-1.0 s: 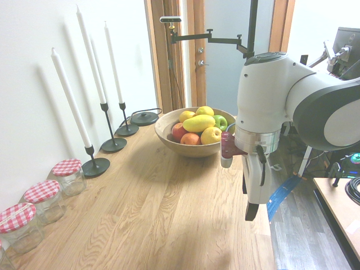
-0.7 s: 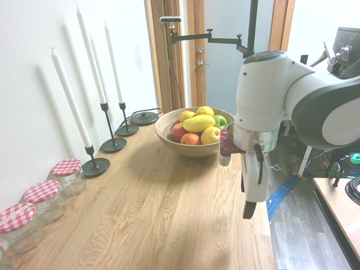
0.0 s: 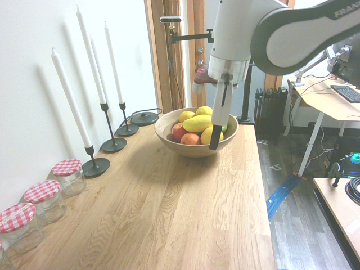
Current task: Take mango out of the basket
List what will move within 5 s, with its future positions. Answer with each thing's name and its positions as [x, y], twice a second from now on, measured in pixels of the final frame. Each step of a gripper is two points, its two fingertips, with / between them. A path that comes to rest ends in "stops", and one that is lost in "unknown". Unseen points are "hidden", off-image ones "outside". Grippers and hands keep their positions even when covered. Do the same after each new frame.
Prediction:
gripper: [215, 129]/[213, 144] [208, 107]/[206, 119] [200, 108]/[197, 118] [201, 108]/[198, 118] [200, 110]/[198, 118] [199, 111]/[198, 114] [199, 113]/[199, 113] [197, 108]/[197, 108] [203, 109]/[200, 111] [203, 113]/[195, 120] [195, 120]/[186, 129]

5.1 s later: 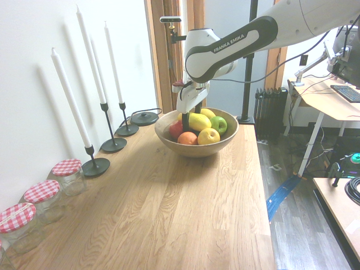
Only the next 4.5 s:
yellow mango: [197, 121] [197, 121] [198, 120] [187, 124] [172, 130] [161, 147] [156, 181] [153, 203] [156, 210] [158, 216]
gripper: [195, 120]/[187, 129] [197, 119]/[188, 127] [194, 121]/[189, 126] [191, 106]/[186, 110] [162, 112]/[155, 119] [153, 150]/[146, 161] [146, 180]/[138, 192] [145, 198]/[136, 212] [150, 205]/[141, 219] [151, 207]/[143, 221]

